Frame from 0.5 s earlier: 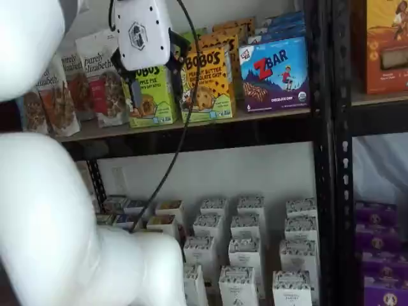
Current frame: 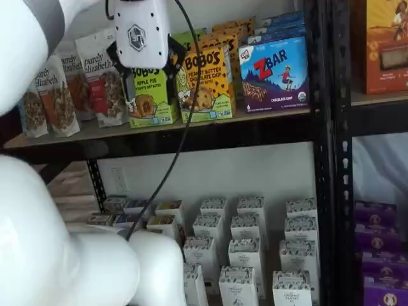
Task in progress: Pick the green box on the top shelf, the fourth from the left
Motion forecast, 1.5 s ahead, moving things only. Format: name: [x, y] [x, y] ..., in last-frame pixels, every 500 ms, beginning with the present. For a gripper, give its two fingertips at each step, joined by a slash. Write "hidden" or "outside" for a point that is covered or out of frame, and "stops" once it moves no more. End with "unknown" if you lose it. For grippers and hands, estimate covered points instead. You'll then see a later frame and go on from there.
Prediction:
white gripper with black fingers: [131, 104]/[171, 103] [129, 94]/[168, 92] [120, 77]/[156, 75] [114, 68]/[150, 66]

